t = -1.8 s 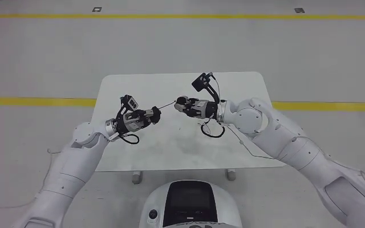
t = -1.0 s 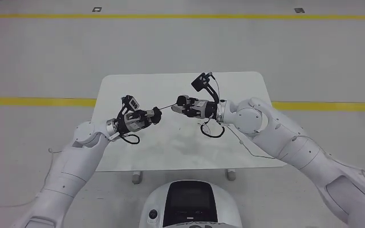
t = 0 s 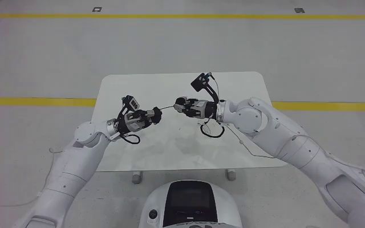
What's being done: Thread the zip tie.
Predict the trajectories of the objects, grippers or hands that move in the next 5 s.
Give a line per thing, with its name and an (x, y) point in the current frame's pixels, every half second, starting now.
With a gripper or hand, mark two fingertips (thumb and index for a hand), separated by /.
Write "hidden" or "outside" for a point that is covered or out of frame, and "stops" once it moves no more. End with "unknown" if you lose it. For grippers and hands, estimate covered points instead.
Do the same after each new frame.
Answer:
first black zip tie: (167, 107) (168, 106) (170, 104) (170, 106) (168, 112) (168, 114) (166, 115) (161, 116) stops
robot's left gripper: (161, 112)/(161, 112) (162, 112)/(162, 112) (161, 117)/(153, 104) (158, 119)/(147, 103) (156, 119)/(145, 106) (159, 121)/(141, 107) (161, 122)/(144, 107) (164, 122)/(147, 107) (166, 122)/(152, 106) (166, 122)/(153, 107) (166, 122)/(159, 111)
robot's right gripper: (173, 107)/(174, 105) (174, 106)/(174, 106) (176, 104)/(176, 103) (177, 106)/(177, 106) (178, 109)/(178, 109) (175, 113)/(175, 113) (173, 114)/(173, 114) (167, 115)/(167, 115) (164, 115)/(164, 115) (164, 115)/(164, 115) (167, 118)/(167, 119)

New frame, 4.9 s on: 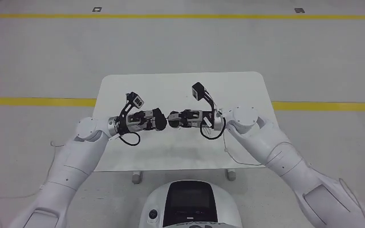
robot's left gripper: (166, 122)/(158, 111) (166, 121)/(162, 114) (166, 120)/(164, 116) (165, 119)/(165, 118) (164, 118)/(164, 118) stops
robot's right gripper: (167, 118)/(167, 118) (168, 118)/(168, 118) (167, 119)/(167, 119) (167, 118)/(167, 119) (173, 106)/(176, 122) (176, 102)/(179, 121) (171, 112)/(172, 118) (169, 116)/(170, 117) stops

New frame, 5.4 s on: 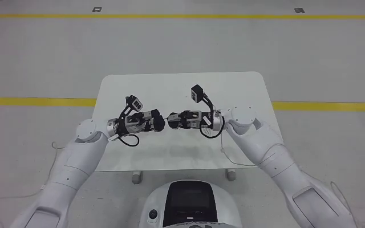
first black zip tie: (160, 120) (160, 117) (159, 116) (159, 117) (158, 118) (157, 119) (153, 119) (139, 117) stops
robot's left gripper: (164, 123)/(157, 112) (165, 120)/(160, 112) (165, 118)/(161, 110) (165, 116)/(163, 113) (164, 116)/(164, 116) (162, 117)/(162, 117) (162, 119)/(162, 119) (144, 116)/(144, 115) stops
robot's right gripper: (167, 119)/(167, 119) (168, 113)/(168, 113) (167, 115)/(167, 115) (167, 116)/(167, 116) (167, 117)/(167, 118) (175, 104)/(177, 117) (179, 99)/(182, 119) (184, 103)/(200, 112) (184, 107)/(209, 107) (189, 111)/(217, 106) (188, 122)/(214, 111)

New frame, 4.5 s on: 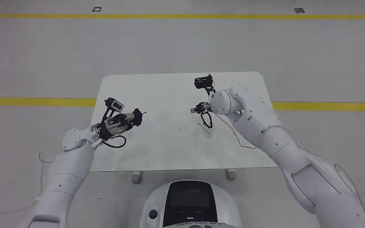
robot's right gripper: (189, 111)/(217, 106) (188, 122)/(214, 111) (186, 127)/(212, 115) (192, 126)/(216, 113) (192, 127)/(216, 115) (195, 125)/(214, 115) (199, 127)/(207, 123) (199, 128)/(204, 126) (200, 129)/(204, 127) stops

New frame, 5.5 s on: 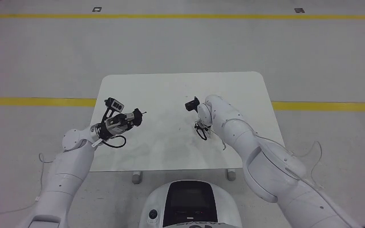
first black zip tie: (137, 116) (137, 116) (137, 116) (137, 116) (137, 116) (137, 116) (137, 116) (144, 110) (153, 107) (161, 110) (163, 110)
second black zip tie: (201, 129) (201, 129) (202, 125) (203, 121) (202, 117) (196, 110) (189, 99) (192, 84) (193, 83) (184, 89) (181, 92)
robot's left gripper: (142, 114)/(142, 114) (142, 114)/(142, 114) (142, 114)/(142, 114) (142, 114)/(142, 114) (142, 114)/(142, 114) (142, 114)/(142, 114) (142, 114)/(142, 114) (149, 108)/(148, 108) (159, 103)/(159, 103) (166, 108)/(166, 108) (168, 108)/(167, 108)
robot's right gripper: (200, 129)/(202, 127) (201, 130)/(202, 129) (202, 127)/(202, 126) (203, 122)/(203, 122) (200, 115)/(200, 115) (191, 102)/(192, 102) (186, 94)/(186, 94) (193, 79)/(193, 79) (193, 82)/(193, 82) (184, 87)/(184, 87) (180, 90)/(181, 90)

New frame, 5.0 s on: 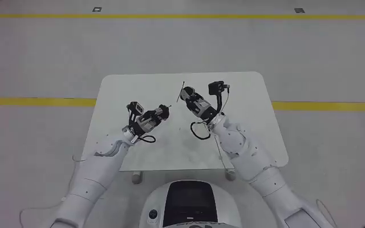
second black zip tie: (181, 92) (177, 96) (175, 98) (174, 99) (174, 99) (175, 100) (175, 100) (175, 102) (174, 104) (173, 106) (172, 107)
robot's right gripper: (180, 90)/(181, 90) (176, 94)/(177, 94) (175, 96)/(175, 96) (174, 96)/(175, 96) (174, 96)/(174, 96) (175, 97)/(175, 97) (176, 97)/(176, 97) (175, 100)/(175, 100) (174, 102)/(174, 102) (173, 104)/(173, 104) (167, 109)/(182, 99)

